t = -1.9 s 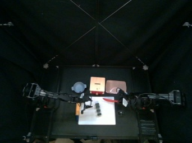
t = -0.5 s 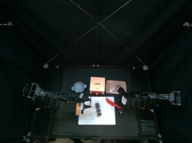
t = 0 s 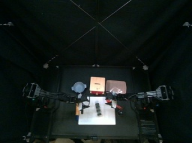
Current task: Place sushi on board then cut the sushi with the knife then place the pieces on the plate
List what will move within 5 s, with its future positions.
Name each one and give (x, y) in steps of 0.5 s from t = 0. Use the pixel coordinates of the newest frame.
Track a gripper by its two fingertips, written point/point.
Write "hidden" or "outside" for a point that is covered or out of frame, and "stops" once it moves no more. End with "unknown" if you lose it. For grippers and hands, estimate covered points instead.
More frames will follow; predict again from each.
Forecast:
sushi roll piece: (97, 105) (97, 105) (97, 105) (97, 105) (97, 105) (97, 105) (98, 103) (102, 98) (106, 93) (110, 88) (111, 88)
robot's right gripper: (105, 105)/(106, 99) (100, 106)/(100, 100) (98, 107)/(97, 101) (98, 107)/(97, 101) (97, 108)/(97, 102) (97, 107)/(97, 103) (98, 104)/(97, 101) (103, 100)/(103, 97) (110, 95)/(111, 92) (110, 90)/(111, 87) (110, 89)/(111, 85)

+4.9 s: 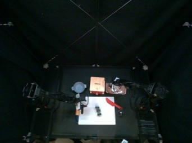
robot's right gripper: (110, 89)/(111, 85) (110, 89)/(111, 84) (107, 100)/(107, 95) (100, 108)/(100, 102) (97, 111)/(97, 105) stops

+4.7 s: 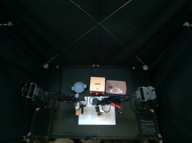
sushi roll piece: (97, 108) (101, 104) (106, 100) (110, 96) (115, 90) (116, 89) stops
robot's right gripper: (96, 110)/(96, 105) (96, 110)/(96, 106) (97, 107)/(97, 104) (108, 98)/(108, 95) (114, 90)/(115, 87) (113, 90)/(115, 86) (110, 96)/(112, 90) (103, 108)/(102, 101) (98, 113)/(97, 107) stops

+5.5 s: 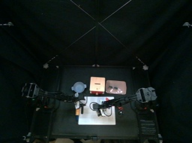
sushi roll piece: (98, 111) (106, 101) (117, 93) (120, 90) stops
sushi roll piece: (100, 115) (100, 115) (100, 115) (100, 115) (100, 115) (100, 115) (100, 115) (100, 115) (100, 114) (101, 111) (105, 103)
robot's right gripper: (98, 113)/(97, 109) (104, 103)/(105, 100) (114, 93)/(115, 90) (119, 91)/(121, 88) (119, 91)/(122, 88) (115, 95)/(117, 90) (105, 108)/(105, 103) (100, 118)/(99, 112) (99, 119)/(98, 113) (99, 117)/(98, 113) (102, 104)/(102, 101)

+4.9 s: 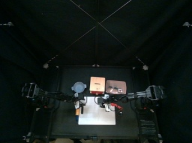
sushi roll piece: (102, 106) (113, 91) (119, 86) (121, 84) stops
robot's left gripper: (85, 99)/(86, 106) (85, 99)/(86, 106) (85, 99)/(86, 105) (85, 99)/(86, 105) (85, 99)/(86, 105) (83, 98)/(83, 104) (75, 98)/(74, 104) (71, 97)/(70, 104) (69, 98)/(69, 104) stops
robot's right gripper: (101, 109)/(101, 105) (111, 93)/(112, 90) (117, 87)/(118, 84) (119, 86)/(121, 83) (118, 86)/(122, 82) (113, 91)/(114, 86) (110, 98)/(111, 92) (114, 100)/(114, 95) (118, 102)/(119, 97) (122, 104)/(122, 98) (122, 103)/(122, 97)

